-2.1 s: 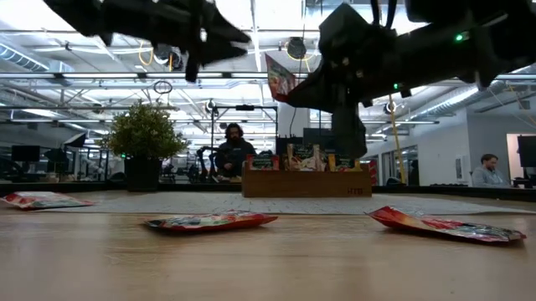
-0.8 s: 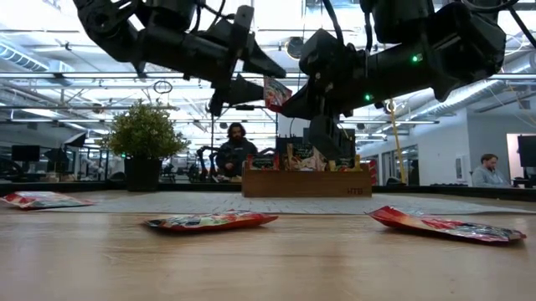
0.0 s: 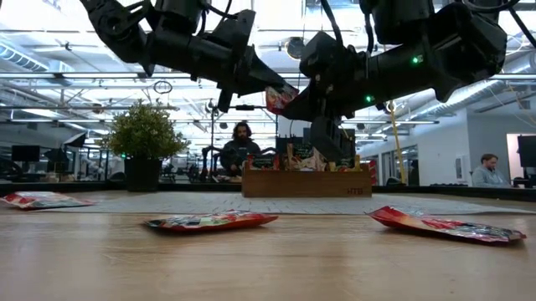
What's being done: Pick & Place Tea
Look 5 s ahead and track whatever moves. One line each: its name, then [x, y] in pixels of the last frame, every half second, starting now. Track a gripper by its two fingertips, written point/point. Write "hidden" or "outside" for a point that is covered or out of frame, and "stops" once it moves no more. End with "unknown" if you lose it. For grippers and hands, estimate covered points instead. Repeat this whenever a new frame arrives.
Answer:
red tea packet: [281, 98] [271, 100] [270, 152] [266, 163] [263, 168] [263, 168] [263, 167] [263, 168] [262, 169] [261, 171] hidden
robot's left gripper: [286, 82]/[286, 81] [277, 82]/[277, 82] [278, 133]/[278, 133] [272, 142]/[272, 142] [264, 145]/[268, 146] [256, 104]/[262, 98] [255, 128]/[255, 128] [274, 151]/[274, 151] [272, 169]/[272, 169] [268, 185]/[268, 185] [272, 186]/[272, 186]
robot's right gripper: [283, 115]/[283, 115] [284, 110]/[284, 110] [285, 112]/[285, 112] [289, 119]/[289, 119] [288, 116]/[288, 116] [288, 115]/[288, 115] [287, 106]/[287, 106] [296, 99]/[296, 99] stops

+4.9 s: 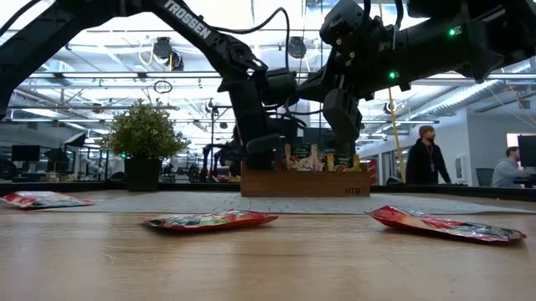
red tea packet: [444, 226] [444, 226] [444, 226] [444, 226] [444, 226] hidden hidden hidden hidden hidden [377, 218]
robot's left gripper: [270, 187]/[270, 187] [273, 183]/[273, 183] [278, 174]/[278, 174] [292, 131]/[293, 131] [250, 32]/[250, 30] outside stops
robot's right gripper: [296, 97]/[296, 97] [296, 97]/[296, 97] [296, 97]/[296, 97] [309, 90]/[309, 90] [384, 16]/[384, 16] outside/[506, 0] [349, 188]/[349, 188] outside outside outside [371, 160]/[371, 160]

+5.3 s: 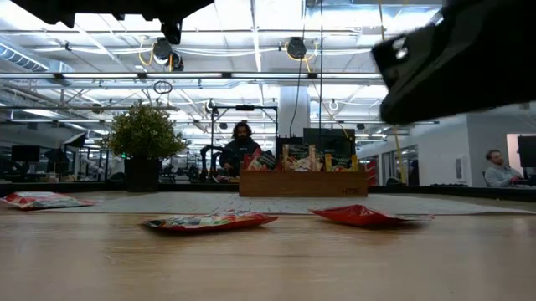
red tea packet: [368, 217] [362, 217] [345, 218] [323, 212] [325, 210] [330, 210] [335, 210] [319, 202] [345, 182] [374, 129] [342, 76]
robot's right gripper: [375, 122]/[374, 122] [387, 185]/[354, 172] [349, 254]/[332, 230] [359, 266]/[358, 265] [357, 185]/[357, 185] [349, 208]/[337, 194] [326, 228]/[313, 199] [347, 269]/[340, 256] [357, 241]/[357, 240] [373, 167]/[373, 167] [338, 103]/[338, 103]

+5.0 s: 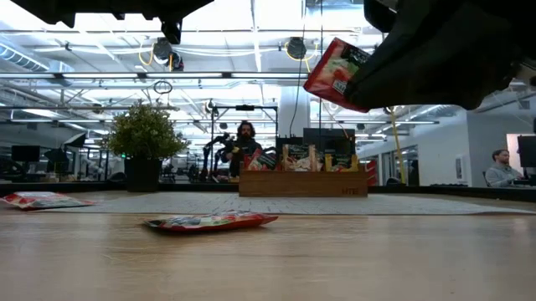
red tea packet: [342, 76] [344, 69] [343, 72] [341, 82] [340, 84] [338, 84] [333, 80] [316, 76] [280, 101] [265, 131] [263, 153]
robot's left gripper: outside outside [252, 66]/[252, 61] [333, 52]/[335, 17] [332, 80]/[340, 38] [333, 72]/[338, 47] [339, 45]/[339, 43] [306, 39]/[306, 39] [276, 94]/[276, 94] [255, 110]/[255, 110] [258, 134]/[258, 134]
robot's right gripper: [338, 103]/[338, 103] [347, 99]/[347, 98] [349, 100]/[349, 100] [339, 110]/[339, 110] [338, 110]/[338, 110] [336, 111]/[336, 111] [334, 110]/[333, 110] [335, 109]/[334, 107] [332, 120]/[332, 120] [327, 129]/[327, 129] [325, 130]/[325, 129]

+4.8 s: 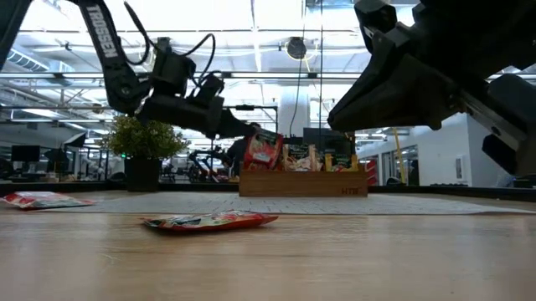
red tea packet: [264, 150] [263, 156] [262, 162] [261, 167] [261, 167] hidden hidden [261, 167] [261, 167] hidden [261, 167]
red tea packet: [210, 222] [210, 222] [210, 222] [210, 222] [210, 222] [211, 220] [221, 214] [242, 202] [244, 213] [241, 217] [239, 220]
robot's left gripper: [257, 130]/[257, 130] [258, 138]/[258, 138] [254, 144]/[256, 143] [265, 90]/[265, 87] [227, 76]/[226, 76] [211, 79]/[208, 77] [210, 81]/[207, 79] [210, 81]/[207, 79] [210, 81]/[209, 76] [205, 90]/[204, 85] [205, 91]/[204, 87]
robot's right gripper: [325, 130]/[325, 129] [325, 129]/[325, 129] [325, 129]/[325, 129] [325, 129]/[325, 129] [293, 175]/[275, 156] [240, 271]/[225, 236] [266, 285]/[260, 275] [241, 221]/[241, 220] [243, 135]/[243, 135] [249, 204]/[241, 187] [284, 257]/[272, 239]

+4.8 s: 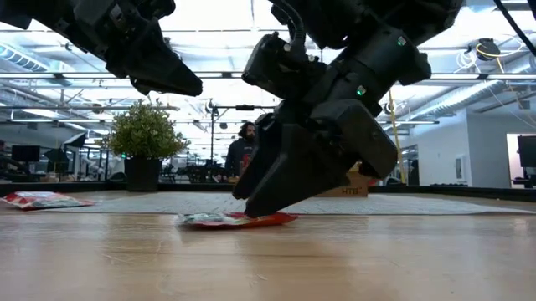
red tea packet: [237, 220] [243, 219] [253, 227] [259, 233] [257, 215] [256, 170] [254, 125] [250, 105] [244, 101] [238, 98] [234, 101]
robot's left gripper: [205, 91]/[204, 86] [205, 92]/[204, 87] [205, 92]/[204, 88] [204, 94]/[203, 90] [206, 96]/[206, 92] [208, 99]/[208, 95] [212, 91]/[214, 83] [222, 92]/[226, 82] [233, 98]/[238, 88] [236, 94]/[237, 92] [231, 78]/[232, 78]
robot's right gripper: [263, 242]/[249, 220] [291, 260]/[289, 247] [269, 225]/[259, 221] [312, 200]/[269, 187] [307, 268]/[270, 244] [295, 266]/[290, 261] [267, 141]/[268, 139] [268, 120]/[269, 117] [257, 109]/[259, 107] [253, 112]/[255, 108] [251, 143]/[254, 137]

